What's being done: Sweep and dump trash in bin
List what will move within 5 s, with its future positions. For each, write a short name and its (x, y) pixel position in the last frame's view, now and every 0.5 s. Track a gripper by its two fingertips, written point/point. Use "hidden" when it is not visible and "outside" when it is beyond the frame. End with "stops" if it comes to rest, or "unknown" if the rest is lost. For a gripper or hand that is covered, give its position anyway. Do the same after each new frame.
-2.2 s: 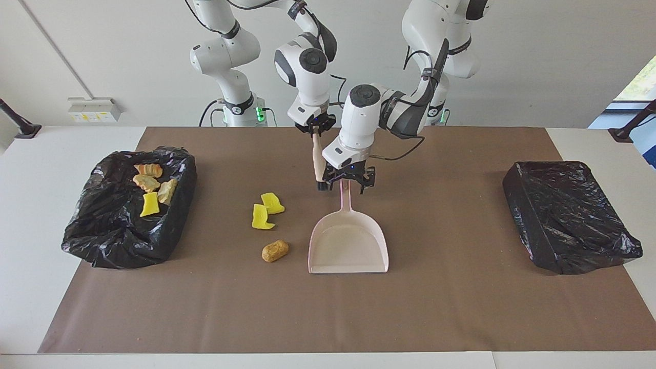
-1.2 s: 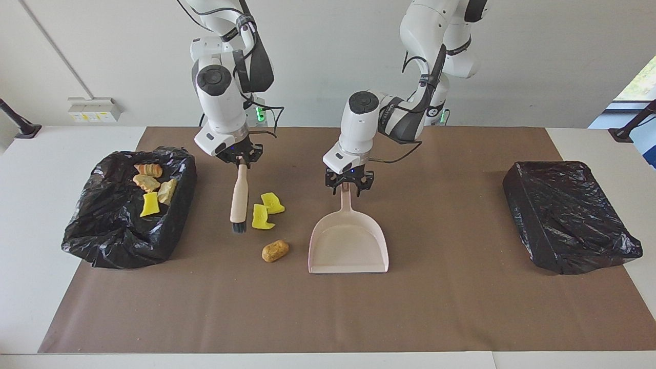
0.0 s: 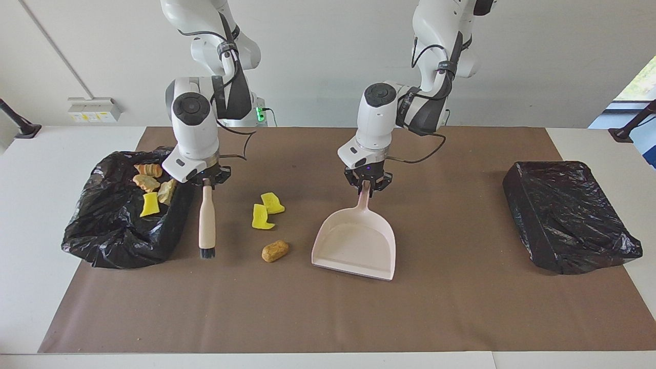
beige hand brush: (207, 219) (207, 219) (216, 217) (241, 216) (283, 211) (312, 209) (280, 197) (279, 190) (297, 190) (308, 192) (278, 199)
pink dustpan: (356, 241) (359, 235) (358, 229) (353, 223) (349, 215) (347, 210) (348, 207) stops
yellow sponge piece: (272, 203) (272, 203) (272, 203) (272, 203) (287, 195) (301, 198) (304, 197) (309, 197) (324, 196) (337, 195) (337, 195)
yellow sponge piece: (261, 217) (261, 217) (261, 217) (261, 217) (298, 208) (333, 215) (298, 217) (296, 212) (316, 215) (333, 217) (333, 217)
robot's left gripper: (360, 194)/(370, 195) (380, 192)/(388, 196) (393, 193)/(400, 199) (390, 192)/(396, 199) (389, 190)/(393, 197) (384, 186)/(387, 193) (389, 189)/(392, 196) stops
robot's right gripper: (204, 188)/(213, 187) (204, 187)/(213, 187) (211, 186)/(220, 185) (235, 186)/(242, 185) (275, 182)/(282, 181) (314, 180)/(320, 179) (287, 167)/(295, 167) (283, 161)/(290, 161) (313, 164)/(320, 164) (308, 162)/(315, 161) (279, 165)/(286, 165)

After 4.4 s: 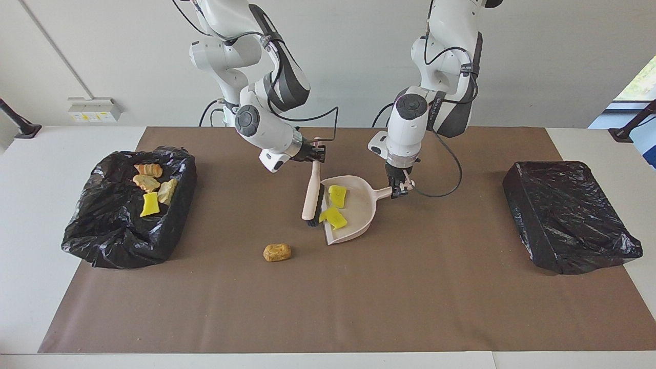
beige hand brush: (313, 191) (282, 198) (250, 221) (260, 241) (318, 216) (333, 198) (316, 182) (314, 167) (319, 159) stops
pink dustpan: (350, 206) (350, 206) (350, 206) (350, 207) (352, 211) (352, 211) (352, 211) (356, 213) (386, 217) (452, 219) (540, 211)
yellow sponge piece: (337, 195) (337, 195) (337, 195) (337, 195) (339, 199) (349, 193) (349, 193) (352, 195) (382, 200) (444, 202) (522, 195)
yellow sponge piece: (333, 217) (333, 217) (333, 217) (334, 218) (342, 219) (363, 207) (363, 207) (367, 209) (397, 215) (464, 218) (551, 205)
brown bread roll: (277, 252) (277, 252) (277, 252) (283, 250) (334, 233) (358, 225) (358, 225) (363, 227) (392, 233) (458, 236) (553, 223)
robot's left gripper: (391, 190)/(394, 197) (391, 190)/(394, 197) (391, 190)/(394, 198) (391, 190)/(394, 198) (392, 189)/(396, 196) (392, 188)/(396, 195) (393, 188)/(396, 196) (396, 190)/(400, 197) (429, 197)/(432, 205) (498, 200)/(503, 208) (584, 179)/(594, 186)
robot's right gripper: (315, 161)/(322, 160) (285, 162)/(292, 162) (240, 187)/(248, 187) (247, 212)/(255, 210) (303, 186)/(310, 184) (325, 167)/(333, 166) (317, 155)/(324, 155) (312, 139)/(319, 140) (315, 133)/(322, 133) (317, 136)/(324, 136) (318, 138)/(324, 138)

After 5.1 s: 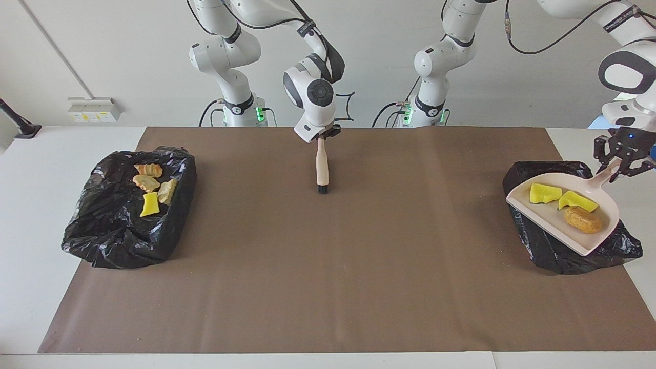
pink dustpan: (567, 209) (594, 204) (607, 198) (619, 192) (632, 185) (640, 177) (617, 182) (542, 199) (460, 225) (381, 247) (350, 256)
yellow sponge piece: (545, 193) (569, 190) (581, 184) stops
yellow sponge piece: (577, 201) (605, 195) (615, 189) (618, 187) (611, 192) (597, 200) stops
brown bread roll: (581, 219) (606, 213) (605, 207) (589, 208) (580, 210) stops
robot's left gripper: (601, 174)/(612, 180) (633, 164)/(645, 170) (655, 156)/outside outside outside outside outside (594, 157)/(604, 165) (492, 179)/(501, 185) (389, 198)/(399, 201) (347, 205)/(357, 206)
robot's right gripper: (318, 138)/(324, 138) (317, 141)/(327, 141) (314, 152)/(339, 150) (290, 180)/(318, 179) (258, 174)/(289, 175) (196, 151)/(233, 151) (149, 127)/(186, 128) stops

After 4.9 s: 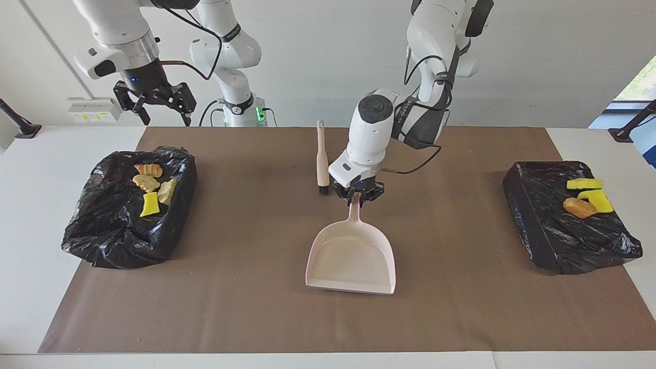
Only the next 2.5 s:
pink dustpan: (352, 255) (338, 260) (330, 262) stops
robot's left gripper: (350, 204)/(360, 205) (323, 213)/(332, 213) (319, 215)/(335, 215) (334, 209)/(365, 212) (446, 150)/(485, 156) (493, 114)/(533, 120)

